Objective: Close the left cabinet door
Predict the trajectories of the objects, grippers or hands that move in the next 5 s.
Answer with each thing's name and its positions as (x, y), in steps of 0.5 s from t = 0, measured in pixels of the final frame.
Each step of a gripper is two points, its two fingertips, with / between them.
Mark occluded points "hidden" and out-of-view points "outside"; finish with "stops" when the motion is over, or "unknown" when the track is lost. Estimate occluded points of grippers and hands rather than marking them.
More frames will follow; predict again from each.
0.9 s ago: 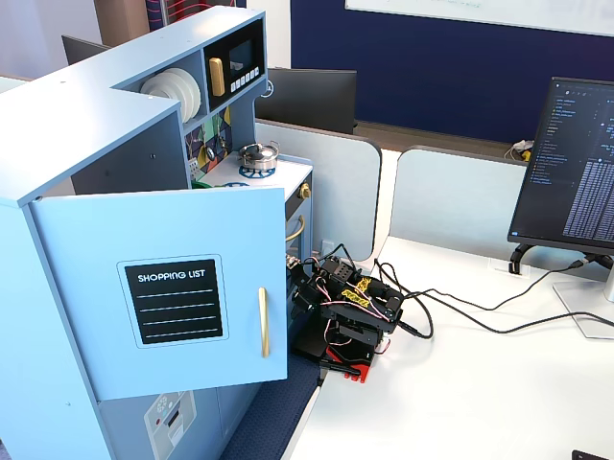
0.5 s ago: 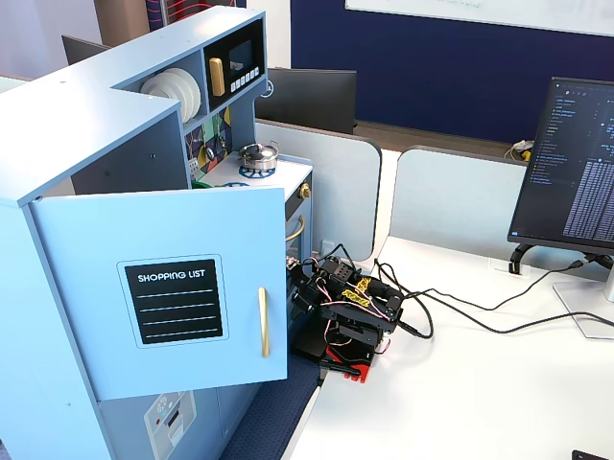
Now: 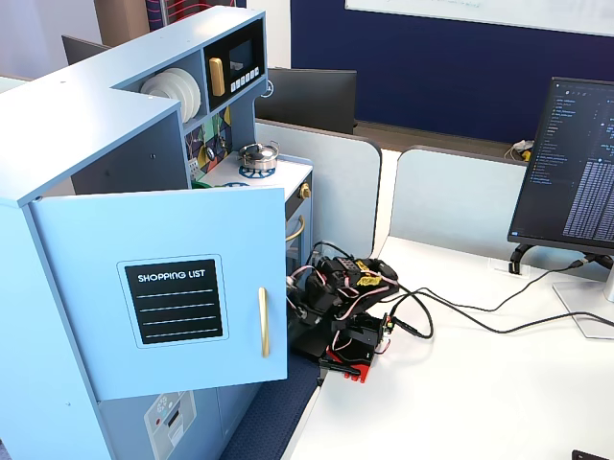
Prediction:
light blue cabinet door with shopping list: (171, 289) (171, 289) (171, 289) (171, 289) (170, 287) (161, 270) (139, 254) (126, 250) stops
black robot gripper: (251, 324)/(255, 333) (295, 384)/(306, 390) (310, 425)/(326, 431) (295, 430)/(310, 438) (271, 425)/(286, 434) (221, 378)/(235, 389) (183, 319)/(189, 332) (183, 298)/(187, 311) (235, 282)/(234, 289) (274, 270)/(270, 272) (275, 267)/(272, 267)

